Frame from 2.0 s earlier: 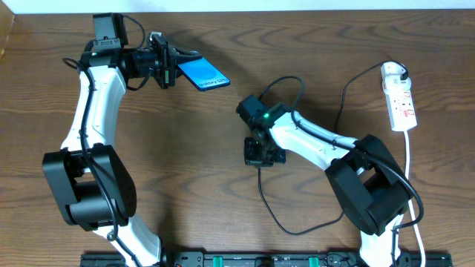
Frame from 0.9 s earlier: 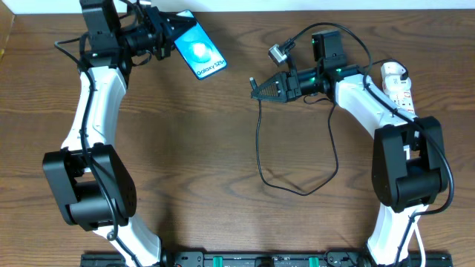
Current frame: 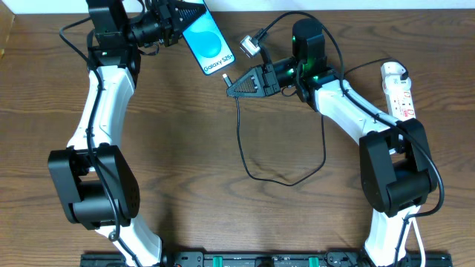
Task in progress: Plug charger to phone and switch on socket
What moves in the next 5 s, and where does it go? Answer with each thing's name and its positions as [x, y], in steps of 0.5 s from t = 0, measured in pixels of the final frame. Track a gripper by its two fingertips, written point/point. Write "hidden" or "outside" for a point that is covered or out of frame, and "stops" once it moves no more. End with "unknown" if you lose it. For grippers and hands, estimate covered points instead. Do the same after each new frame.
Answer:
blue-screen Galaxy smartphone: [206, 39] [206, 39] [212, 40] [211, 40] [210, 41] [211, 39] [207, 35] [204, 32] [205, 32] [210, 33] [215, 35]
black charger cable plug: [229, 82] [228, 81] [228, 80] [228, 81] [228, 81] [229, 79] [233, 75] [235, 73] [235, 75] [232, 76] [229, 76]
robot's left gripper: [205, 10]/[205, 10] [205, 10]/[205, 10] [211, 12]/[211, 11] [212, 12]/[212, 12] [212, 13]/[212, 12] [211, 10]/[211, 10] [210, 5]/[211, 5] outside outside [205, 0]/outside [215, 3]/[216, 3]
robot's right gripper: [228, 92]/[228, 92] [228, 90]/[228, 90] [228, 90]/[228, 90] [228, 90]/[228, 90] [228, 90]/[228, 90] [229, 89]/[229, 89] [235, 83]/[235, 83] [235, 81]/[235, 81] [234, 84]/[234, 84] stops

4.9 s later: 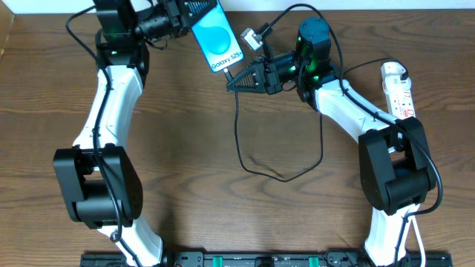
blue-screen Galaxy smartphone: [215, 35] [214, 34] [213, 34] [215, 32] [215, 27] [212, 24] [208, 22] [205, 20] [203, 19] [203, 17] [198, 13]
black charger cable plug: [229, 76] [230, 75] [231, 74] [231, 72] [230, 66] [229, 61] [226, 58] [224, 56] [223, 52] stops
robot's left gripper: [215, 4]/[216, 3] [215, 3]/[215, 3] [218, 4]/[218, 3] [219, 1]/[219, 0] outside outside outside outside outside outside outside
robot's right gripper: [229, 86]/[229, 86] [236, 81]/[236, 81] [232, 81]/[232, 81] [232, 80]/[232, 80] [230, 74]/[230, 74] [229, 68]/[229, 68] [218, 70]/[218, 70] [218, 68]/[218, 68] [223, 57]/[223, 57] stops

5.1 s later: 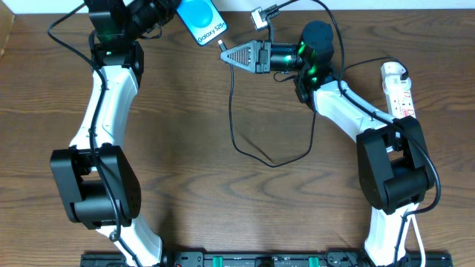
blue-screen Galaxy smartphone: [197, 13] [199, 16] [201, 16] [202, 16] [203, 16] [204, 17] [207, 19] [208, 22] stops
black charger cable plug: [223, 48] [223, 48] [220, 50] [222, 50] [224, 50] [224, 50] [225, 54] [224, 58] stops
robot's right gripper: [223, 54]/[223, 54] [223, 54]/[223, 54] [220, 57]/[220, 57] [222, 56]/[222, 56] [223, 56]/[223, 56] [223, 57]/[223, 57] [223, 61]/[223, 61] [223, 66]/[223, 66] [224, 69]/[224, 69] [224, 70]/[224, 70] [223, 67]/[223, 67]

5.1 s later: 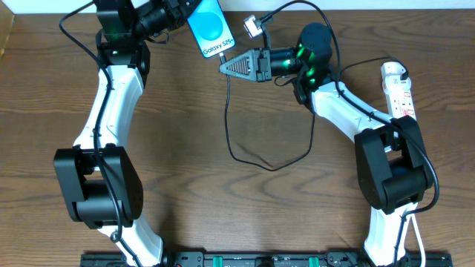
blue-screen Galaxy smartphone: [208, 23] [208, 24] [209, 27] [194, 34] [188, 38] [188, 38] [207, 62] [242, 96] [258, 120] [261, 126] [262, 126]
black charger cable plug: [223, 59] [223, 61] [223, 62] [206, 73] [200, 76] [200, 76] [217, 102] [243, 132] [256, 151] [259, 155] [258, 156]
robot's left gripper: outside outside outside [199, 2]/[199, 2] [192, 7]/[192, 7] [192, 7]/[192, 7] [213, 41]/[214, 41] [250, 80]/[251, 79] [269, 114]/[270, 114] [270, 116]/[272, 115] [263, 111]/[280, 106]
robot's right gripper: [222, 66]/[222, 66] [221, 65]/[221, 65] [221, 63]/[221, 63] [234, 47]/[233, 48] [266, 36]/[268, 48] [265, 62]/[277, 77] [304, 48]/[335, 58] [322, 44]/[357, 54] stops

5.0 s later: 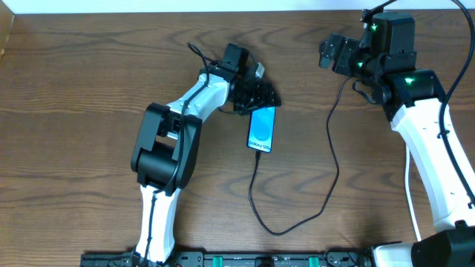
robot's left gripper: [263, 111]/[280, 106] [232, 105]/[258, 97] [172, 93]/[205, 92] [167, 89]/[201, 89] stops
robot's right gripper: [323, 45]/[358, 55] [324, 48]/[359, 58] [323, 54]/[359, 64] [346, 54]/[385, 64] [446, 52]/outside [397, 78]/[423, 87] [384, 74]/[410, 80] [383, 79]/[408, 85] [384, 79]/[410, 85] [378, 87]/[401, 95] [379, 87]/[404, 95]

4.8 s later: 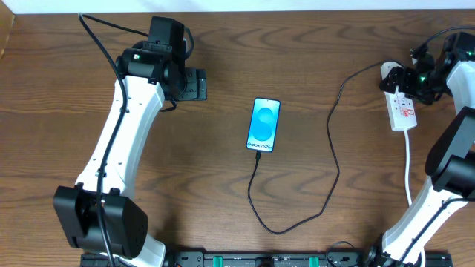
robot's right gripper: [378, 87]/[403, 95] [383, 88]/[409, 96] [381, 83]/[405, 92] [381, 83]/[404, 92] [380, 81]/[403, 91] [380, 81]/[403, 91] [379, 83]/[401, 93] [382, 83]/[401, 95] [426, 41]/[458, 63] [428, 38]/[460, 60] [428, 38]/[460, 60]

